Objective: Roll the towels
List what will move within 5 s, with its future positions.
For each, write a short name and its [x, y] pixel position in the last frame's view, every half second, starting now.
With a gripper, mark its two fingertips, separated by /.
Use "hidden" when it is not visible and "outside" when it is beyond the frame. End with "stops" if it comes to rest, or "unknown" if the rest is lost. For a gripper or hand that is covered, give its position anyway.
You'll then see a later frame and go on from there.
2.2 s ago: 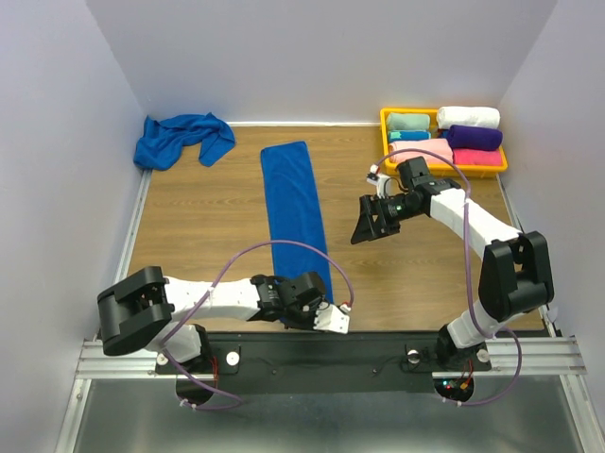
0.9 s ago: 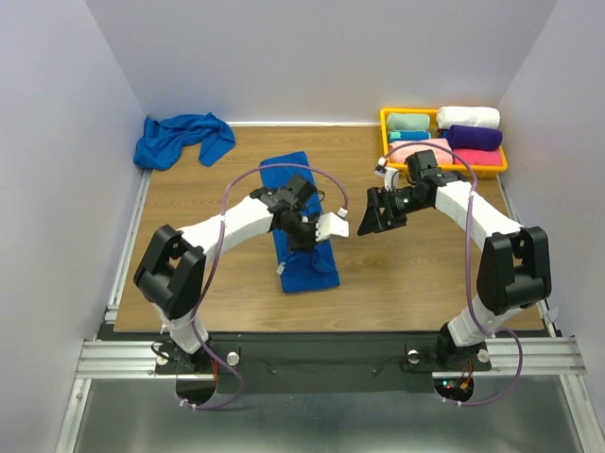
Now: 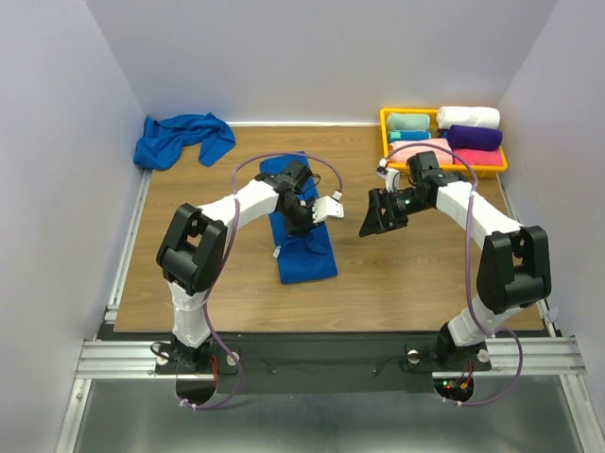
blue folded towel: [298, 220] [298, 220] [298, 220] [299, 221] [306, 228] [309, 232] [310, 231] [309, 229] stops
robot's left gripper: [305, 233]/[305, 236] [292, 204]/[294, 213] [294, 252]/[295, 276] [304, 266]/[303, 290] [304, 286]/[304, 286] [313, 294]/[313, 294] [315, 258]/[315, 258] [311, 260]/[311, 260] stops
robot's right gripper: [359, 234]/[373, 232] [359, 232]/[369, 231] [312, 244]/[318, 242] [311, 252]/[317, 252] [315, 262]/[321, 262] [323, 239]/[336, 236] [341, 224]/[356, 216] [354, 241]/[361, 231] [336, 281]/[340, 252] [329, 282]/[330, 255] [338, 271]/[340, 239]

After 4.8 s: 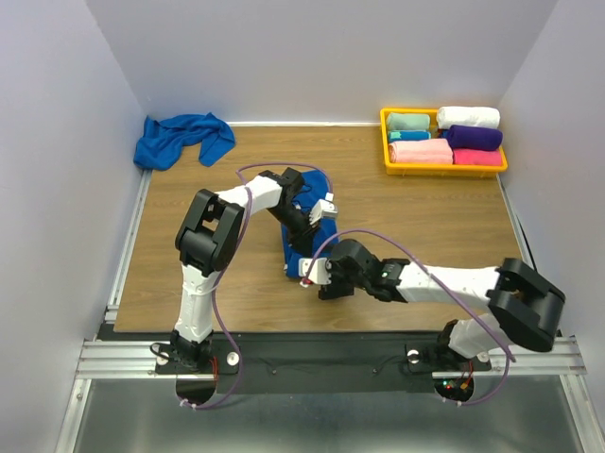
blue folded towel: [309, 226] [309, 226] [308, 226] [309, 226] [309, 227] [310, 231] [311, 236] stops
robot's left gripper: [310, 256]/[310, 258] [309, 256]/[309, 257] [309, 255]/[309, 257] [309, 254]/[309, 258] [286, 227]/[291, 244] [244, 205]/[258, 231] [287, 264]/[284, 296] [304, 261]/[297, 288] [307, 270]/[305, 279] [313, 273]/[312, 281] [307, 268]/[307, 273]
robot's right gripper: [334, 277]/[335, 248] [331, 284]/[326, 254] [326, 288]/[320, 263] [320, 267]/[320, 266] [320, 274]/[320, 273] [315, 277]/[315, 276] [315, 280]/[315, 280] [316, 280]/[316, 280] [317, 277]/[319, 277] [333, 208]/[343, 201] [370, 208]/[384, 188]

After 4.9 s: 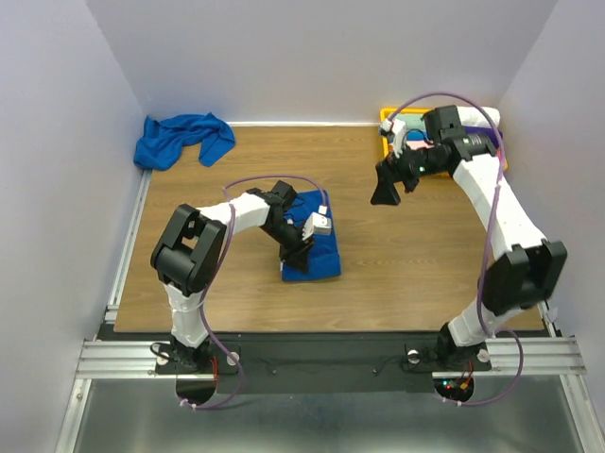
blue folded towel: [309, 237] [308, 237] [307, 238] [304, 242] [301, 250] [301, 253] [302, 253] [302, 254] [307, 256] stops
robot's left gripper: [308, 268]/[308, 273] [308, 268]/[308, 272] [307, 269]/[307, 272] [301, 261]/[302, 272] [242, 209]/[254, 225] [202, 163]/[227, 189] [289, 270]/[283, 301] [298, 274]/[295, 285] [306, 280]/[305, 290] [308, 274]/[308, 281] [306, 270]/[306, 273]
robot's right gripper: [370, 200]/[384, 182] [335, 267]/[338, 235] [319, 280]/[316, 252] [311, 275]/[311, 274] [310, 284]/[310, 283] [307, 285]/[307, 284] [308, 283]/[309, 283] [309, 284]/[310, 284] [312, 232]/[321, 227] [353, 200]/[366, 185] [340, 258]/[350, 230]

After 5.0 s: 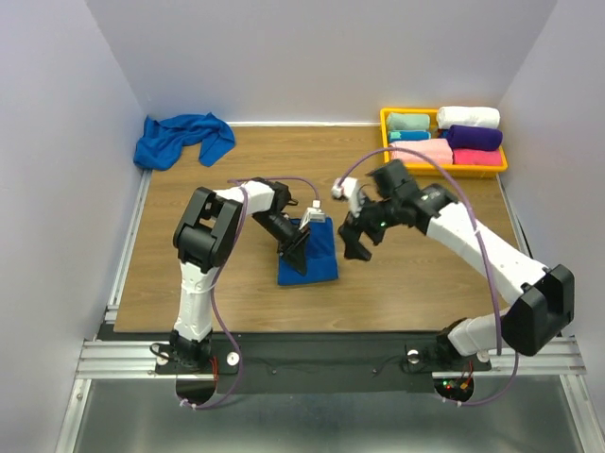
blue folded towel: [307, 252] [307, 252] [306, 252] [302, 256] [299, 260] [300, 266] [302, 270] [304, 270] [307, 270] [314, 277] [319, 277]
robot's left gripper: [306, 270]/[306, 273] [305, 270]/[306, 273] [304, 269]/[305, 272] [275, 245]/[279, 254] [226, 205]/[239, 222] [243, 230]/[254, 262] [280, 262]/[275, 293] [299, 271]/[291, 295] [302, 278]/[302, 280] [312, 286]/[311, 290] [319, 278]/[318, 282]
robot's right gripper: [344, 254]/[355, 227] [322, 295]/[320, 262] [317, 271]/[317, 270] [318, 273]/[318, 272] [310, 275]/[310, 274] [311, 279]/[311, 279] [314, 282]/[314, 282] [316, 282]/[316, 282] [318, 280]/[320, 280] [323, 221]/[330, 211] [370, 198]/[380, 180]

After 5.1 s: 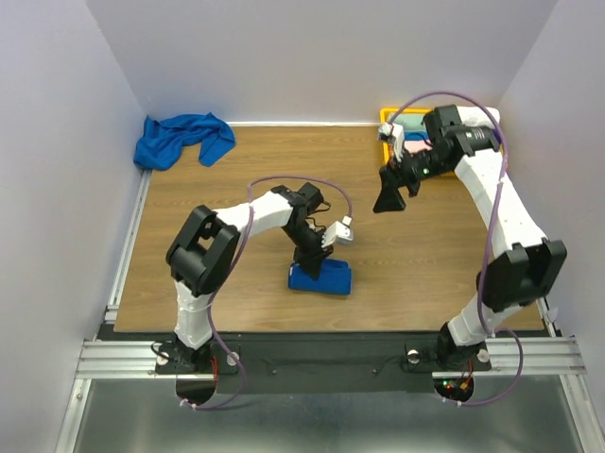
blue folded towel: [320, 277] [319, 275] [317, 272] [315, 268] [315, 265] [315, 264] [316, 269] [320, 267] [327, 263] stops
robot's left gripper: [318, 276]/[318, 278] [317, 270]/[317, 271] [315, 269]/[315, 270] [308, 259]/[309, 262] [248, 217]/[256, 225] [270, 247]/[275, 280] [301, 256]/[299, 284] [304, 266]/[304, 276] [315, 263]/[314, 272] [317, 260]/[317, 267] [316, 259]/[317, 265]
robot's right gripper: [373, 209]/[383, 191] [340, 272]/[344, 242] [327, 287]/[328, 258] [328, 273]/[328, 264] [326, 271]/[327, 263] [327, 271]/[327, 266] [328, 275]/[328, 271] [330, 273]/[331, 265] [365, 218]/[373, 192] [363, 256]/[366, 238] [337, 277]/[337, 253]

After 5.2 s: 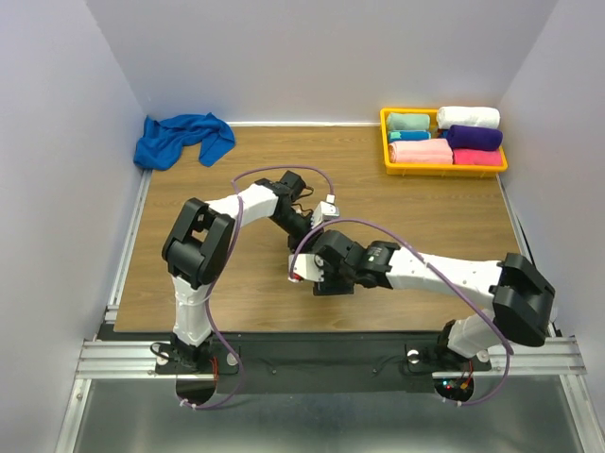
blue folded towel: [329, 259] [329, 259] [328, 258] [331, 256] [362, 226] [417, 124] [438, 111] [425, 119] [414, 122] stops
robot's left gripper: [316, 259]/[316, 264] [316, 259]/[316, 264] [315, 260]/[315, 265] [307, 253]/[306, 268] [280, 224]/[286, 242] [284, 179]/[296, 201] [284, 191]/[297, 210] [284, 196]/[297, 214] [281, 197]/[295, 214] [279, 198]/[293, 215] [277, 202]/[292, 219]
robot's right gripper: [336, 280]/[336, 256] [333, 273]/[335, 247] [334, 268]/[335, 253] [338, 260]/[339, 256] [365, 223]/[368, 220] [435, 119]/[438, 121] [433, 107]/[433, 111] [425, 115]/[424, 119] [415, 123]/[414, 126] [420, 113]/[417, 136] [420, 107]/[417, 135]

